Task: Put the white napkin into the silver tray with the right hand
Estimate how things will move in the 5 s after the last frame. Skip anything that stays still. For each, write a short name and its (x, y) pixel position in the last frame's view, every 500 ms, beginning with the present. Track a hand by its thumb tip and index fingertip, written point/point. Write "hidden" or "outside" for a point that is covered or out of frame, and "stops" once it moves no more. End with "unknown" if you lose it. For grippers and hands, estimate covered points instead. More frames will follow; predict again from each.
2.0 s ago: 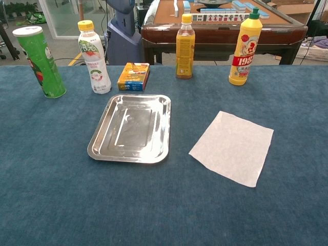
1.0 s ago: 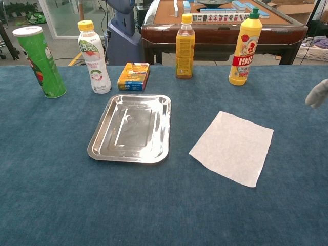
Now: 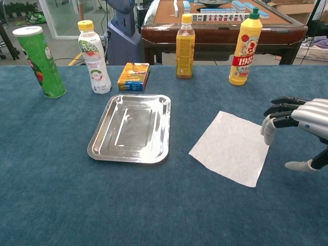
white napkin: (234, 147) (234, 147) (234, 147) (234, 146) (231, 144) (228, 139) (219, 125) (196, 85) (159, 99) (147, 126) (144, 125)
five-fingered robot hand: (285, 165)/(268, 145) (275, 173)/(260, 156) (264, 174)/(250, 158) (261, 174)/(248, 159) (255, 167)/(247, 158) (249, 156)/(247, 153) (238, 131)/(240, 129) (210, 66)/(211, 64) (170, 86)/(169, 83) (167, 120)/(166, 117) (165, 122)/(164, 120)

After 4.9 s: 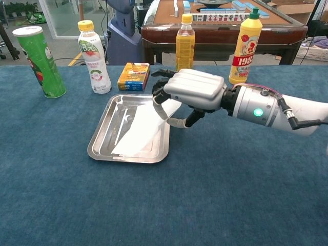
five-fingered robot hand: (167, 121)/(166, 119) (162, 125)/(160, 122) (169, 131)/(166, 122) (170, 129)/(163, 117) (167, 111)/(160, 104) (164, 86)/(160, 99) (167, 91)/(172, 108) (162, 98)/(166, 114) (159, 94)/(148, 100) (164, 93)/(144, 94) (168, 100)/(151, 103)

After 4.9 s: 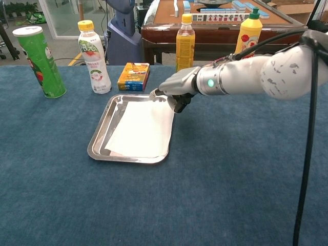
white napkin: (142, 130) (142, 130) (140, 129) (135, 129) stops
five-fingered robot hand: (169, 98)/(151, 102) (167, 106)/(151, 109) (163, 108)/(148, 110) (159, 110)/(143, 111) (150, 111)/(132, 112) (150, 125)/(129, 129) (157, 132)/(134, 137) (161, 120)/(138, 124) (181, 95)/(157, 89) (268, 55)/(247, 40) outside

